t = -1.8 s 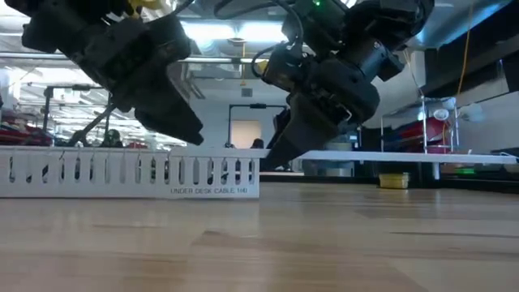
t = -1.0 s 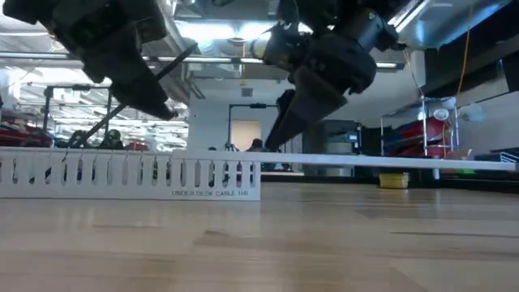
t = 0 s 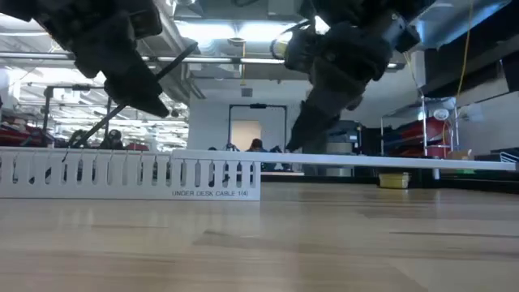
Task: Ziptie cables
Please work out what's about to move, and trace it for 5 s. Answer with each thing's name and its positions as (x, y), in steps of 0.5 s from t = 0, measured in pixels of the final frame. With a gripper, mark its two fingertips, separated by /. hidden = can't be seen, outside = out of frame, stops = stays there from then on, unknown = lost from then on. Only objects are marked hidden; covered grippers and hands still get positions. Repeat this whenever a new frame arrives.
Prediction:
black cable tie: (132, 99) (132, 99) (132, 99) (132, 99) (132, 99) (138, 117) (140, 137) (138, 144) (136, 148) stops
left gripper: (165, 116)/(168, 113) (164, 106)/(163, 94) (162, 96)/(158, 74) (165, 93)/(161, 75) (166, 113)/(164, 90) (167, 133)/(158, 101) (170, 147)/(159, 134) (168, 155)/(160, 154) (165, 160)/(159, 155) stops
right gripper: (290, 151)/(286, 147) (283, 109)/(277, 118) (275, 68)/(269, 90) (272, 60)/(266, 84) (276, 62)/(269, 89) (274, 83)/(267, 107) (272, 101)/(266, 121) (263, 113)/(256, 129) (246, 123)/(241, 135) (236, 135)/(232, 141) (236, 148)/(234, 148)

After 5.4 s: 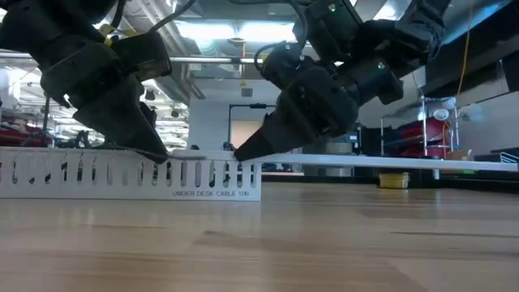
long white tray cover: (345, 161) (345, 161) (336, 158) (321, 157) (322, 157) stops
black cable tie: (135, 150) (135, 151) (135, 142) (122, 146) (118, 144) (114, 143) (117, 145) (119, 147) (124, 92) (124, 92) (125, 124)
left gripper: (163, 163)/(158, 156) (163, 163)/(158, 156) (161, 165)/(157, 156) (152, 169)/(153, 157) (152, 169)/(152, 156) (152, 169)/(152, 156) (151, 170)/(154, 156) (150, 170)/(156, 157) (157, 139)/(152, 131) (139, 140)/(139, 136) (142, 151)/(144, 144)
right gripper: (237, 158)/(236, 153) (236, 158)/(235, 153) (228, 157)/(227, 151) (204, 156)/(204, 151) (199, 155)/(200, 150) (195, 154)/(196, 150) (192, 149)/(197, 150) (190, 144)/(198, 149) (189, 124)/(198, 138) (202, 122)/(203, 138) (202, 124)/(204, 141)

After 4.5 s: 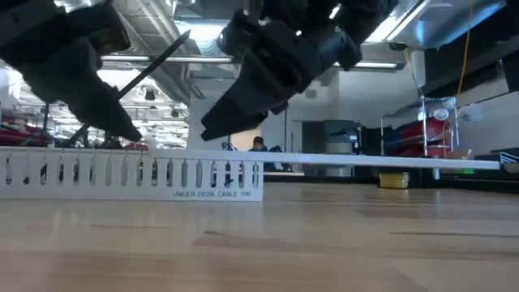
long white tray cover: (325, 159) (325, 159) (325, 159) (324, 159) (323, 159) (321, 158) (315, 157) (305, 155) stops
black cable tie: (124, 92) (125, 124) (126, 156) (130, 164) (132, 165) (129, 166) (121, 174) (101, 166) (99, 161) (103, 131) (107, 101)
left gripper: (139, 140)/(139, 136) (142, 151)/(144, 144) (145, 161)/(148, 151) (146, 163)/(150, 152) (147, 163)/(150, 152) (143, 163)/(147, 152) (138, 166)/(141, 152) (132, 167)/(138, 152) (135, 166)/(139, 152) (133, 155)/(147, 149) (130, 143)/(155, 147)
right gripper: (202, 122)/(203, 138) (202, 124)/(204, 141) (203, 125)/(205, 144) (208, 134)/(208, 149) (215, 155)/(217, 154) (213, 163)/(218, 155) (195, 160)/(205, 152) (176, 159)/(189, 152) (173, 160)/(187, 152) stops

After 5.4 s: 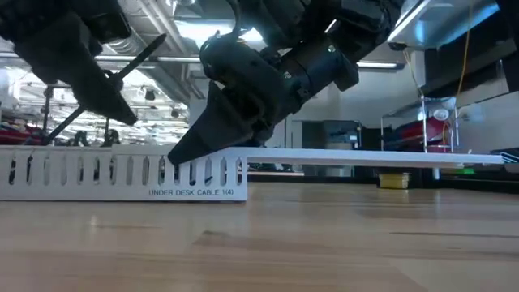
long white tray cover: (307, 154) (307, 156) (306, 157) (305, 157) (301, 157) (295, 155) (289, 154) (286, 153) (286, 153) (286, 153) (281, 153)
black cable tie: (103, 90) (102, 89) (101, 89) (89, 162) hidden hidden hidden hidden hidden hidden hidden
left gripper: (133, 124)/(128, 113) (142, 128)/(128, 91) (92, 131)/(99, 126) (88, 164)/(106, 152) (88, 178)/(111, 162) (91, 178)/(113, 161) (93, 179)/(114, 161) (96, 179)/(115, 160) (99, 177)/(116, 159) (102, 177)/(117, 158) (110, 176)/(125, 158)
right gripper: (170, 161)/(185, 152) (170, 161)/(185, 152) (171, 162)/(186, 153) (172, 163)/(186, 154) (165, 163)/(180, 154) (152, 161)/(169, 153) (140, 160)/(158, 152) (141, 148)/(160, 147) (150, 130)/(170, 140) (163, 109)/(181, 127) (174, 94)/(187, 114)

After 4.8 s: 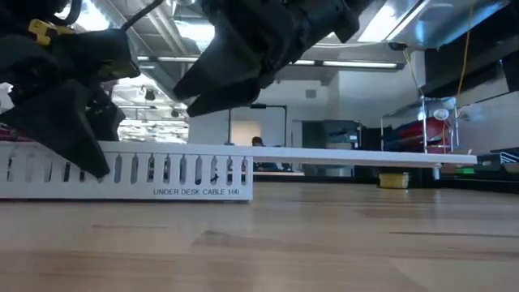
white slotted cable tray: (126, 172) (129, 170) (129, 167) (130, 164) (130, 162) (130, 162) (130, 163) (131, 169) (131, 175) (132, 176) (136, 176)
long white tray cover: (285, 153) (276, 153) (276, 154) (276, 154) (276, 154) (278, 153) (273, 155) (271, 157) (273, 158) (274, 158) (283, 156)
black cable tie: hidden (66, 77) (71, 81) (75, 85) (77, 88) (74, 86) (74, 92) (73, 95) (73, 83) (61, 76) (32, 79)
left gripper: (104, 177)/(118, 158) (120, 174)/(136, 157) (124, 171)/(132, 153) (128, 167)/(129, 149) (131, 165)/(125, 146) (131, 165)/(126, 146) (136, 162)/(130, 144) (133, 158)/(138, 147) (133, 148)/(141, 153) (146, 143)/(130, 152) (125, 142)/(112, 141)
right gripper: (174, 93)/(187, 114) (174, 95)/(187, 114) (163, 105)/(178, 122) (153, 115)/(169, 131) (143, 122)/(161, 137) (141, 119)/(160, 134) (141, 120)/(161, 135) (144, 124)/(163, 138) (147, 128)/(165, 140) (156, 121)/(172, 134) (175, 100)/(187, 119)

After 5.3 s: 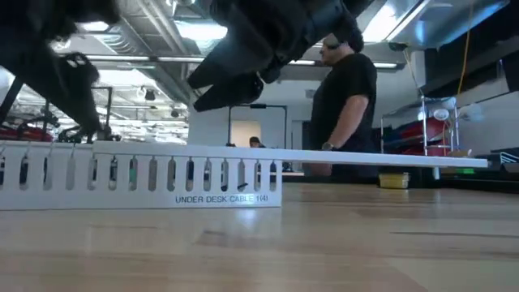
white slotted cable tray: (139, 177) (139, 177) (139, 177) (139, 177) (139, 177) (139, 177) (139, 177) (138, 176) (136, 176) (128, 173) (122, 173)
long white tray cover: (290, 155) (290, 155) (290, 155) (290, 155) (291, 155) (292, 155) (290, 155) (289, 155) (286, 154) (265, 149) (255, 148)
black cable tie: (24, 75) (20, 84) (94, 195) (109, 197) (110, 195) (94, 196) (95, 194) (93, 193) (79, 197) (61, 208) hidden
left gripper: (96, 131)/(97, 128) (88, 146)/(81, 140) (80, 160)/(92, 148) (81, 162)/(91, 149) (83, 163)/(92, 149) (83, 163)/(93, 149) (85, 163)/(93, 149) (85, 163)/(93, 149) (79, 166)/(90, 149) (63, 172)/(76, 150) (55, 178)/(68, 152)
right gripper: (188, 83)/(195, 108) (157, 93)/(169, 124) (161, 121)/(176, 138) (162, 138)/(177, 147) (160, 150)/(177, 150) (162, 161)/(180, 154) (159, 158)/(178, 152) (157, 155)/(176, 150) (152, 157)/(171, 151) (112, 152)/(139, 147) (85, 152)/(116, 147)

